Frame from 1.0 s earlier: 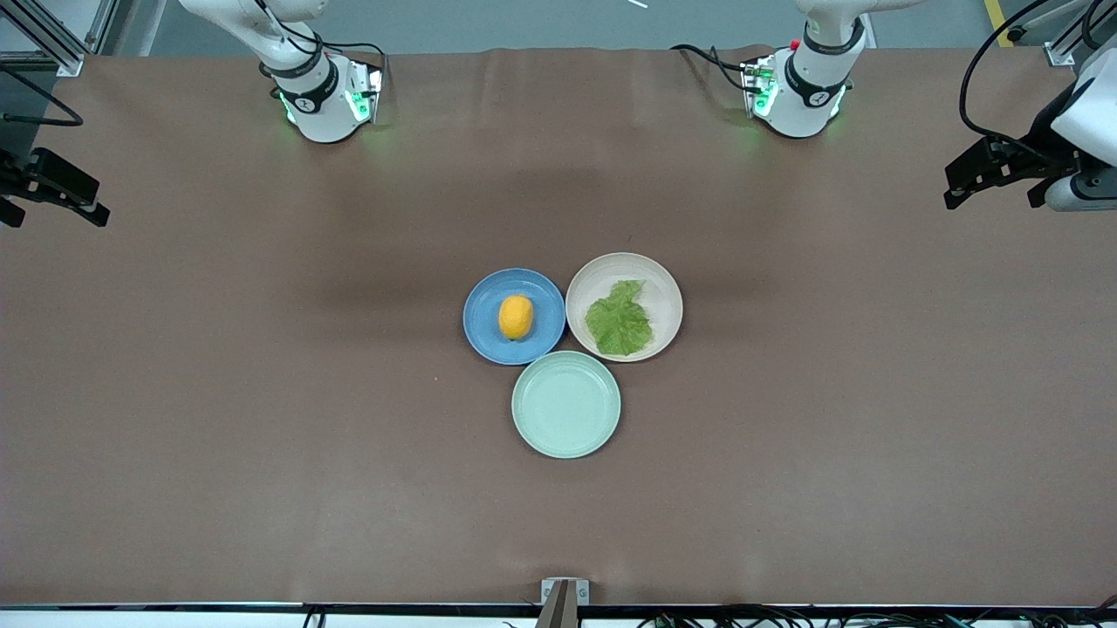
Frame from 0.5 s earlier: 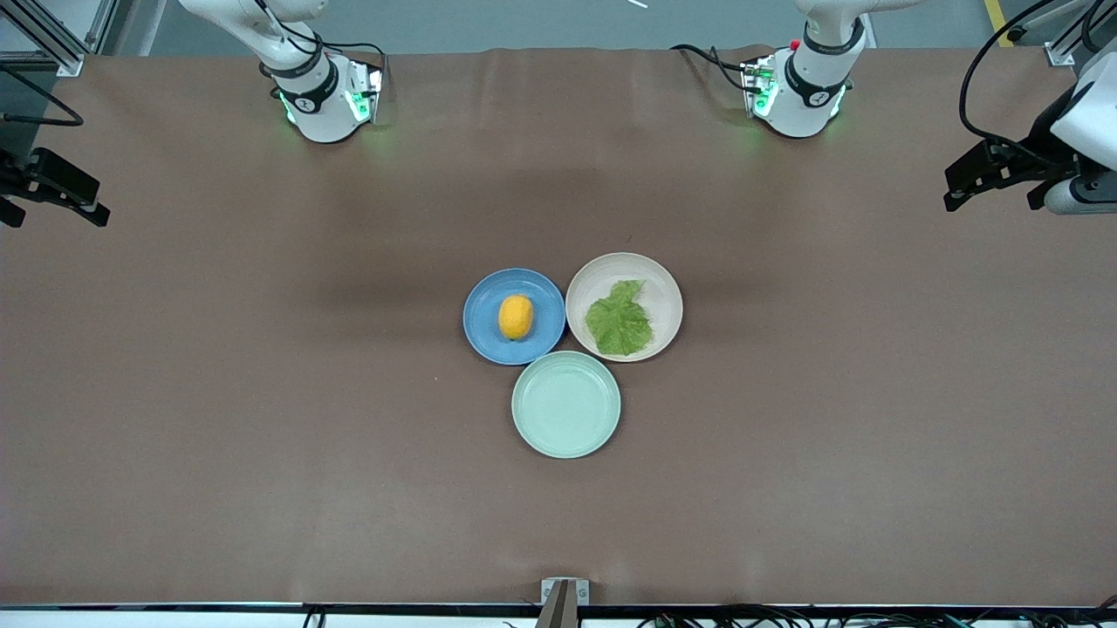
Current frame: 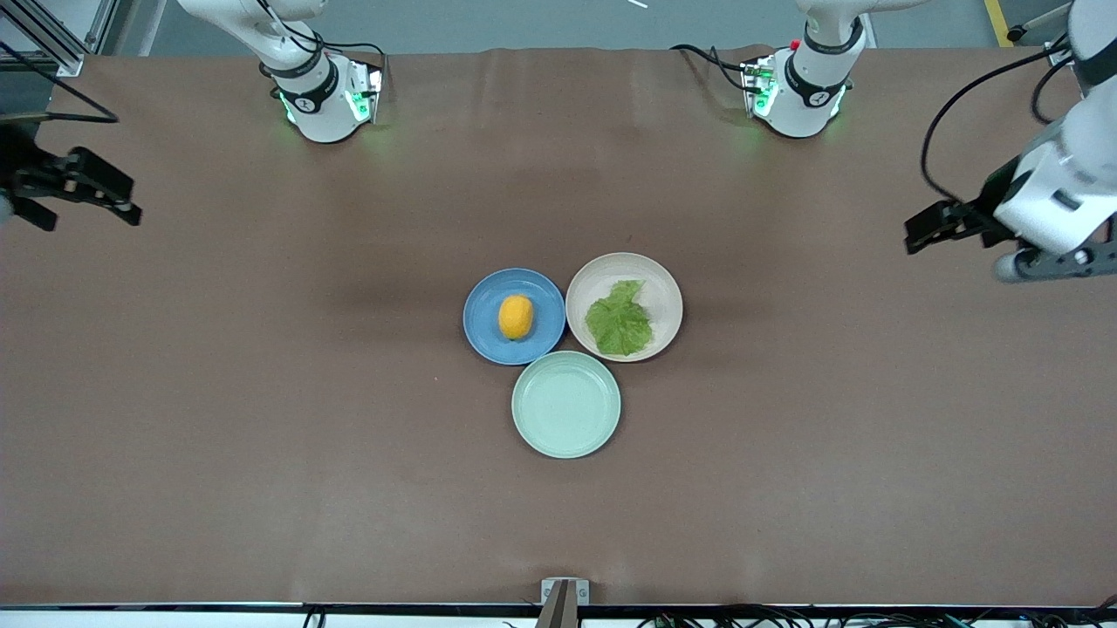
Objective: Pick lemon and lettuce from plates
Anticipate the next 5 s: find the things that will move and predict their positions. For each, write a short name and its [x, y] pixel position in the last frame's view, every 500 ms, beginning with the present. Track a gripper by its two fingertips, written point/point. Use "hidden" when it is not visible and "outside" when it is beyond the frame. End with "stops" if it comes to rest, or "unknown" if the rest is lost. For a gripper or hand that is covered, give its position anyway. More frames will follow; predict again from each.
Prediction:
yellow lemon: [515, 318] [515, 318] [515, 318] [515, 318] [515, 318] [515, 318] [515, 319] [495, 320] [362, 319] [253, 339] [219, 354]
green lettuce leaf: [618, 319] [618, 319] [618, 319] [618, 319] [619, 319] [629, 317] [671, 320] [793, 345] [815, 355] [816, 363] [817, 366]
robot's left gripper: [910, 248]/[979, 241] [776, 303]/[829, 282] [664, 318]/[700, 285] [630, 323]/[647, 293] [622, 317]/[634, 293] [629, 312]/[632, 307] [675, 306]/[676, 303] [800, 336]/[801, 334] [822, 356]/[828, 343] [831, 373]/[855, 330] [897, 320]/[941, 277]
robot's right gripper: [59, 224]/[137, 219] [203, 249]/[275, 236] [376, 247]/[439, 232] [474, 274]/[526, 268] [492, 296]/[540, 294] [492, 310]/[538, 311] [499, 312]/[531, 313] [496, 313]/[526, 314] [324, 298]/[363, 302] [190, 323]/[226, 324] [204, 348]/[235, 349]

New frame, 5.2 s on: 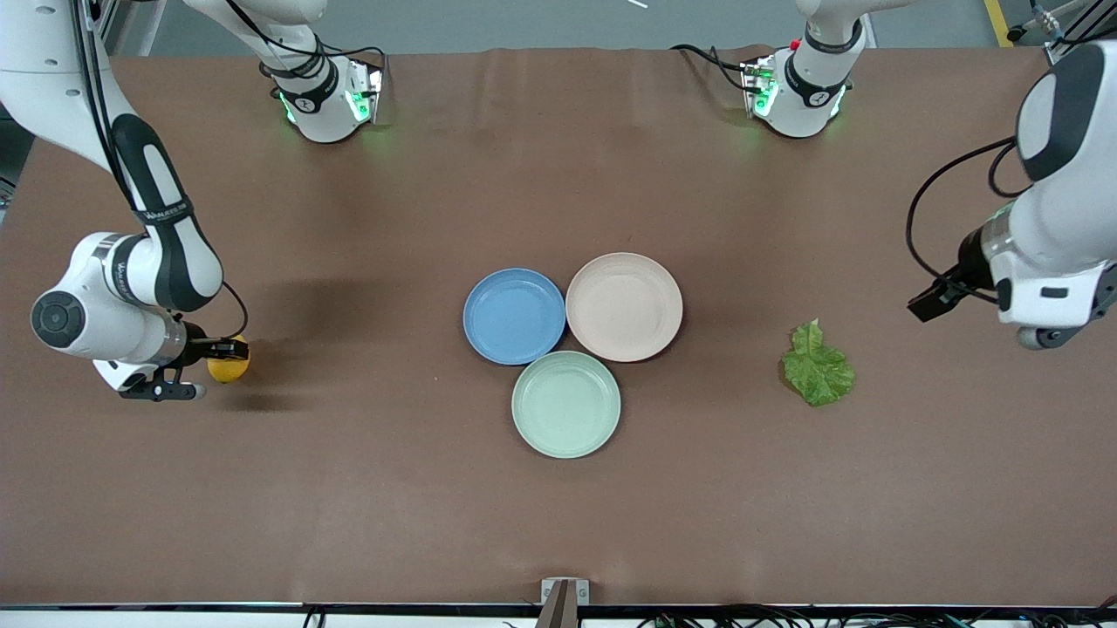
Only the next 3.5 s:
robot's left gripper: [920, 305]/[968, 262] [961, 273]/[1029, 247] [980, 239]/[1053, 225] [978, 206]/[1050, 198] [969, 205]/[1041, 198] [966, 206]/[1039, 199] [963, 196]/[1038, 190] [963, 193]/[1039, 188]
robot's right gripper: [212, 354]/[241, 354] [212, 354]/[243, 355] [168, 325]/[222, 325] [120, 243]/[188, 243] [77, 233]/[151, 234] [52, 228]/[130, 229] stops

